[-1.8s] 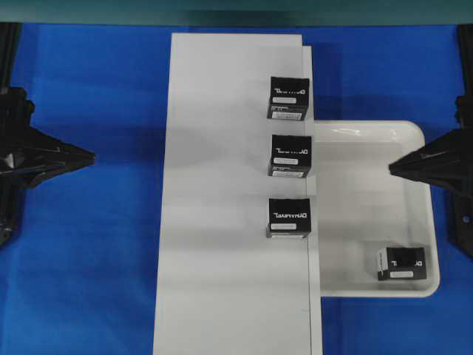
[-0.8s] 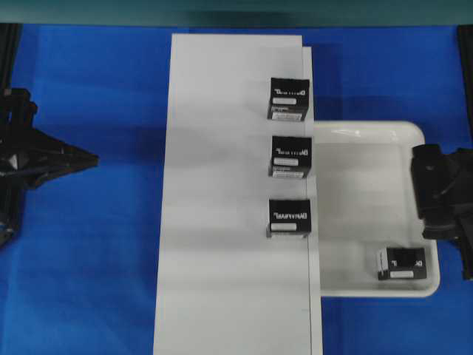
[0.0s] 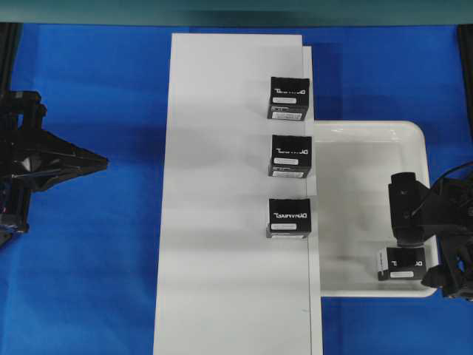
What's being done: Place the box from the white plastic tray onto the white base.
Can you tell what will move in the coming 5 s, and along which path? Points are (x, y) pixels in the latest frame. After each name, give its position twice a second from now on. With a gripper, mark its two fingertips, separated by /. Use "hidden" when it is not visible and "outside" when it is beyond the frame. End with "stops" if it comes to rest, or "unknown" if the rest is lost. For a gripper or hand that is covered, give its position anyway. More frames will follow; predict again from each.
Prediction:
black Dynamixel box: (401, 264) (401, 264) (401, 264) (401, 264) (401, 259) (412, 253) (423, 247) (418, 247) (353, 268) (300, 284) (292, 286)
robot's left gripper: (103, 166)/(103, 166) (105, 167)/(105, 167) (107, 168)/(107, 168) (108, 168)/(108, 168) (107, 167)/(107, 167) (108, 168)/(108, 168) (107, 168)/(107, 168) (106, 169)/(106, 169) (105, 181)/(105, 181) (95, 188)/(95, 188) (94, 189)/(94, 189)
robot's right gripper: (427, 290)/(419, 236) (410, 286)/(405, 235) (408, 290)/(403, 239) (405, 289)/(401, 239) (405, 280)/(403, 249) (412, 279)/(409, 246) (465, 266)/(457, 226) (430, 275)/(422, 233) (345, 300)/(343, 258) (298, 312)/(300, 273) (292, 310)/(294, 272)

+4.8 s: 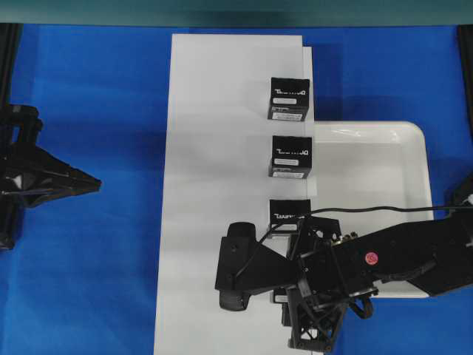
robot's left gripper: (94, 189)/(94, 189) (94, 189)/(94, 189) (95, 189)/(95, 189) (95, 189)/(95, 189) (95, 190)/(95, 190) (95, 189)/(95, 189) (96, 190)/(96, 190) (95, 192)/(95, 192) (94, 191)/(94, 191) (76, 184)/(76, 184) (73, 182)/(73, 182)
robot's right gripper: (293, 311)/(295, 272) (288, 311)/(290, 274) (290, 314)/(291, 277) (292, 315)/(294, 279) (291, 315)/(292, 280) (289, 327)/(289, 268) (287, 327)/(288, 265) (305, 281)/(303, 208) (362, 233)/(355, 159) (441, 177)/(437, 105) outside

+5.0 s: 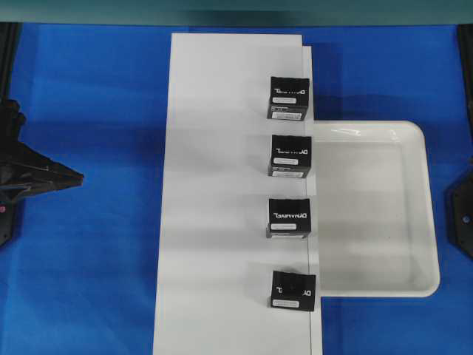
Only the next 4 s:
robot's left gripper: (73, 182)/(73, 182) (72, 181)/(72, 181) (68, 176)/(68, 176) (69, 175)/(69, 175) (68, 176)/(68, 176) (67, 177)/(67, 177) (57, 173)/(57, 173) stops
robot's right gripper: outside outside (467, 163)/(468, 97) (465, 165)/(467, 101) (467, 166)/(469, 103) (465, 168)/(467, 104) (461, 173)/(461, 108) stops

